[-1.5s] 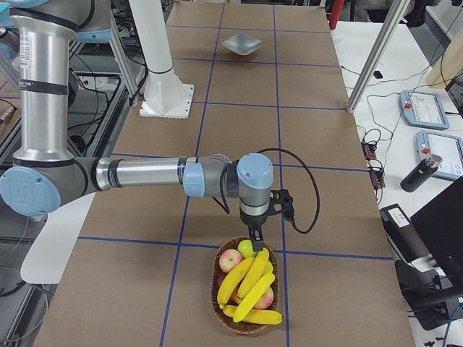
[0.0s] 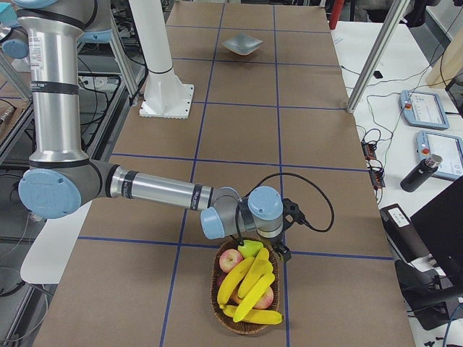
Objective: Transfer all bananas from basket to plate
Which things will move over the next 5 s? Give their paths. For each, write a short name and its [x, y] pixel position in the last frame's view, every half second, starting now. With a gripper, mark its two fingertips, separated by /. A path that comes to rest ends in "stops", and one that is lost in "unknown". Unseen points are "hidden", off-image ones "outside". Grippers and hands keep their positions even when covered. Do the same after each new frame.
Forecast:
yellow banana: [254, 273] [254, 273] [254, 273] [254, 273] [254, 273] [254, 273] [254, 274] [261, 271] [280, 261] [297, 241] [311, 206]
robot's right gripper: [265, 236]/[281, 256] [255, 236]/[272, 255] [255, 238]/[272, 256] [258, 243]/[276, 261] [257, 250]/[274, 267] [256, 254]/[270, 269] [259, 256]/[268, 265] [265, 255]/[274, 264] [287, 247]/[296, 256] [309, 230]/[317, 240] [321, 195]/[327, 206]

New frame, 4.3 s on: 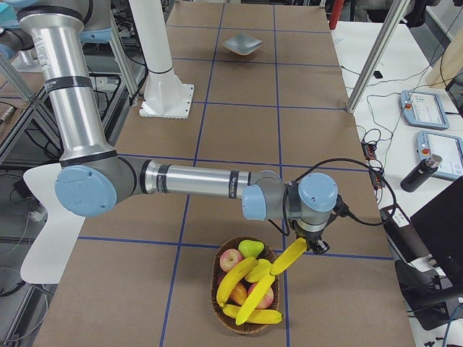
yellow banana: [290, 256] [305, 222] [307, 175] [300, 133] [294, 102] [288, 71] [279, 64] [270, 57] [264, 52] [260, 48] [255, 45]
robot's left gripper: outside outside outside outside [281, 0]/[275, 1] [275, 16]/[270, 11] [256, 38]/[249, 31] [250, 44]/[243, 35] [250, 44]/[243, 36] [250, 47]/[243, 39] [245, 51]/[239, 44]
robot's right gripper: [300, 238]/[309, 248] [318, 214]/[326, 225] [319, 166]/[323, 176] [306, 120]/[307, 130] [301, 87]/[299, 97] [293, 68]/[291, 77] [283, 59]/[281, 67] [274, 52]/[272, 61] [264, 50]/[263, 59] [259, 46]/[258, 54] [258, 42]/[256, 51]

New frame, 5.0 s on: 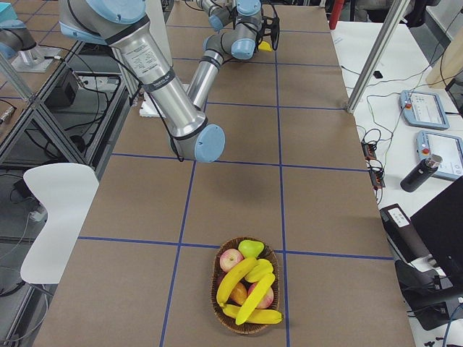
yellow banana: [255, 45] [254, 45] [253, 45] [248, 43] [244, 40] [241, 38] [240, 39] stops
robot's left gripper: [245, 51]/[239, 43] [242, 51]/[239, 48] [242, 52]/[239, 49] [241, 50]/[239, 48] [239, 46]/[237, 45] [235, 39]/[234, 40] [236, 40]/[235, 42] [239, 38]/[236, 42] [246, 28]/[241, 31] [248, 26]/[243, 28] [249, 26]/[244, 29]
robot's right gripper: [258, 42]/[256, 51] [257, 41]/[256, 50] [261, 33]/[261, 53] [278, 60]/[278, 78] [297, 103]/[300, 121] [302, 125]/[307, 142] [304, 139]/[312, 157] [306, 159]/[316, 178] [295, 194]/[308, 214] [262, 225]/[278, 246] [227, 256]/[244, 275]

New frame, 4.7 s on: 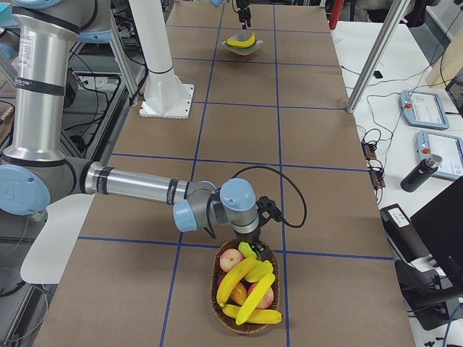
curved yellow banana: [233, 280] [233, 280] [233, 280] [236, 275] [241, 266] [247, 257] [262, 236] [282, 198] [288, 153] [295, 108] [287, 76]
robot's left gripper: [248, 26]/[244, 28] [249, 26]/[244, 29] [249, 26]/[244, 29] [249, 26]/[244, 28] [249, 26]/[244, 28] [249, 26]/[244, 29] [250, 27]/[245, 29] [252, 29]/[248, 31] [260, 31]/[256, 30] [262, 35]/[257, 30] [259, 40]/[253, 33]
robot's right gripper: [246, 237]/[262, 257] [223, 265]/[240, 284] [226, 272]/[242, 290] [229, 277]/[240, 289] [231, 277]/[239, 285] [239, 258]/[248, 266] [258, 231]/[267, 240] [287, 193]/[293, 203] [299, 142]/[302, 151] [293, 101]/[293, 111] [281, 67]/[280, 76]

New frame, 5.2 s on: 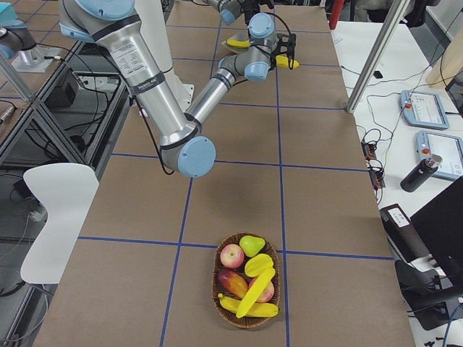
curved yellow banana: [281, 61] [273, 54] [265, 48] [264, 46] [263, 45] [261, 47] [259, 48] [253, 44] [247, 38] stops
robot's left gripper: [257, 43]/[250, 36] [253, 45]/[247, 38] [252, 46]/[246, 39] [249, 49]/[242, 42] [245, 50]/[241, 46] [244, 50]/[241, 47] [244, 50]/[241, 47] [240, 44]/[238, 42] [238, 41]/[235, 41] [235, 39]/[232, 40] [238, 42]/[235, 43]
robot's right gripper: [275, 56]/[274, 65] [266, 48]/[265, 57] [259, 44]/[258, 52] [258, 41]/[257, 50] [258, 40]/[257, 49] [261, 34]/[260, 50] [266, 37]/[264, 57] [279, 66]/[278, 84] [286, 100]/[288, 116] [290, 122]/[296, 140] [293, 139]/[303, 157]

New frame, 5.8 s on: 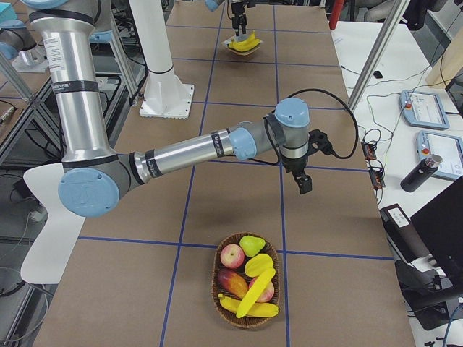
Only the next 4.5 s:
long bright yellow banana: [255, 292] [255, 292] [255, 292] [255, 292] [260, 284] [271, 263] [281, 242] [284, 192] [285, 139] [287, 95]
robot's left gripper: [243, 33]/[237, 35] [244, 32]/[238, 34] [245, 32]/[238, 34] [245, 33]/[239, 34] [245, 33]/[239, 34] [245, 33]/[239, 34] [246, 33]/[240, 35] [248, 35]/[241, 36] [252, 36]/[247, 34] [253, 34]/[248, 27]
robot's right gripper: [289, 173]/[303, 192] [277, 212]/[295, 231] [269, 252]/[288, 271] [259, 266]/[277, 284] [264, 271]/[273, 279] [274, 261]/[283, 269] [296, 228]/[303, 237] [301, 173]/[305, 183] [295, 121]/[296, 130] [293, 85]/[292, 94]

